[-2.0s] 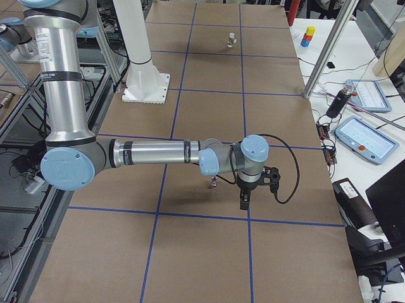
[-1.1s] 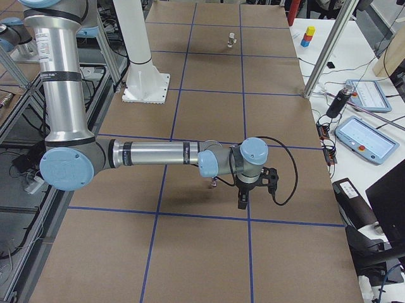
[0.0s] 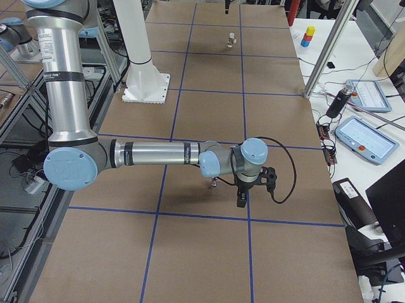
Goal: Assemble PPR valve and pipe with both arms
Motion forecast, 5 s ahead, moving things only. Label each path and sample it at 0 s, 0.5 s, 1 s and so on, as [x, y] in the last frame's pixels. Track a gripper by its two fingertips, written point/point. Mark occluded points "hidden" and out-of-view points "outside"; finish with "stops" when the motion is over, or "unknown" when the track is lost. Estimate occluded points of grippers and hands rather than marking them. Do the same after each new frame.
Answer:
white PPR valve: [232, 40] [232, 40] [232, 40] [231, 40] [231, 40] [230, 40] [234, 44] [237, 65] [238, 77] [238, 86] [238, 86]
robot's left gripper: [227, 9]/[226, 15] [231, 22]/[230, 29] [232, 28]/[230, 35] [234, 32]/[233, 38] [232, 35]/[231, 39] [231, 36]/[231, 38] [234, 40]/[234, 42] [238, 60]/[238, 63] [240, 76]/[240, 80] [239, 80]/[239, 84] [239, 81]/[239, 84]

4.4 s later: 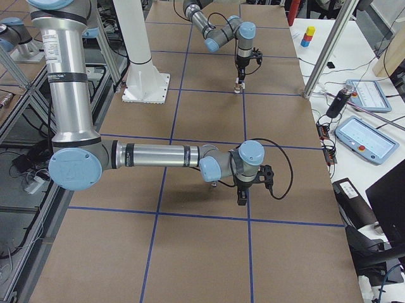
robot's left gripper: [239, 80]/[239, 84] [239, 81]/[239, 84] [238, 81]/[239, 85] [238, 81]/[238, 85] [237, 75]/[239, 85] [229, 55]/[229, 62] [225, 33]/[223, 40] [224, 28]/[223, 34] stops
robot's right gripper: [239, 182]/[240, 202] [239, 182]/[240, 202] [239, 183]/[240, 202] [239, 183]/[240, 202] [239, 183]/[240, 202] [231, 172]/[233, 191] [219, 163]/[220, 180] [213, 169]/[214, 186] [216, 171]/[217, 188] [216, 173]/[217, 189] [216, 176]/[216, 184]

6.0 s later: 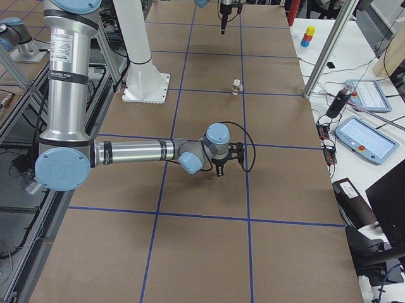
small metal pipe fitting: [220, 171] [239, 128] [245, 100] [243, 82] [241, 76] [239, 77] stops
robot's left gripper: [224, 28]/[222, 35] [224, 24]/[221, 30] [226, 19]/[222, 26] stops
robot's right gripper: [220, 166]/[221, 171] [246, 128]/[245, 132] [248, 84]/[246, 88] [246, 72]/[244, 75] [239, 72]/[238, 75] stops

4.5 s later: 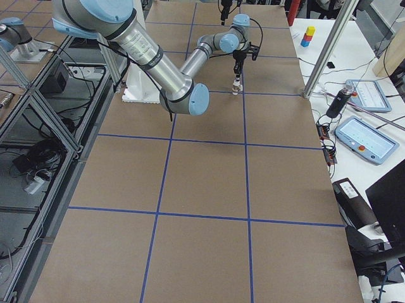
robot's left gripper: [226, 19]/[222, 25] [226, 19]/[222, 25] [226, 19]/[222, 25] [226, 19]/[222, 25] [225, 19]/[222, 25] [225, 19]/[222, 25] [225, 19]/[222, 25] [226, 19]/[222, 25] [225, 14]/[222, 20] [227, 6]/[223, 12] [228, 2]/[224, 6]
robot's right gripper: [239, 75]/[238, 77] [240, 75]/[238, 78] [240, 76]/[239, 78] [240, 76]/[239, 79] [240, 77]/[239, 80] [242, 75]/[239, 82] [242, 72]/[239, 81] [242, 79]/[238, 91] [239, 112]/[238, 126] [236, 145]/[238, 162] [233, 159]/[234, 179]

